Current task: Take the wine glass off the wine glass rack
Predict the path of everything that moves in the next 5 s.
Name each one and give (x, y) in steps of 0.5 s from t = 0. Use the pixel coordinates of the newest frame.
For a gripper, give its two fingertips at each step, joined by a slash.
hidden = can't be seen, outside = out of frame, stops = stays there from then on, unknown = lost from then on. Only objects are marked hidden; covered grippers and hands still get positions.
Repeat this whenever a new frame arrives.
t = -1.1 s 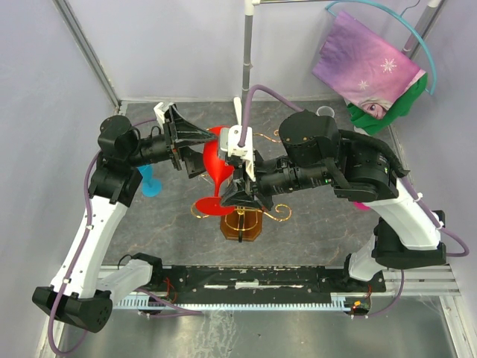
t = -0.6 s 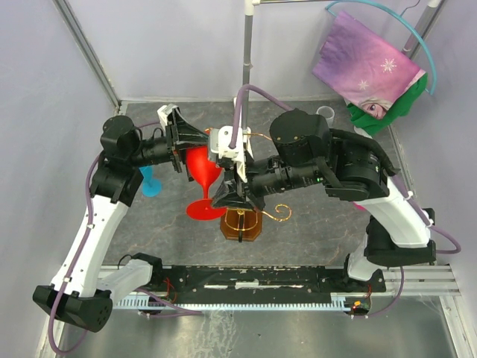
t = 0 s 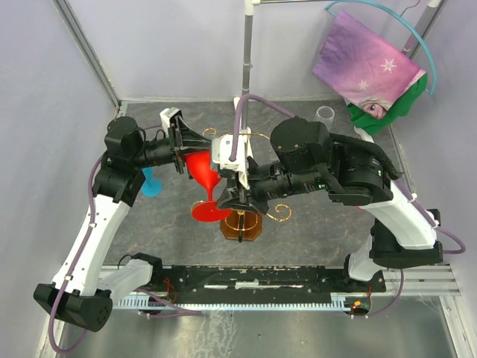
red wine glass: (206, 181) (201, 167) (185, 114) (164, 92) (173, 113) (179, 124) (178, 129) stops
robot's left gripper: (221, 163)/(219, 146) (221, 161)/(218, 142) (191, 107)/(188, 87) (152, 81)/(161, 66) (156, 96)/(175, 89) (158, 121)/(178, 115) (163, 130)/(180, 123) (162, 125)/(183, 116) (161, 122)/(182, 112) (160, 114)/(182, 103) (145, 86)/(172, 74)
robot's right gripper: (216, 203)/(216, 203) (227, 217)/(232, 178) (257, 210)/(266, 171) (279, 215)/(290, 177) (277, 215)/(290, 180) (270, 216)/(284, 183) (266, 219)/(281, 187) (269, 221)/(284, 189) (269, 212)/(286, 182) (266, 203)/(284, 174) (275, 144)/(305, 132)

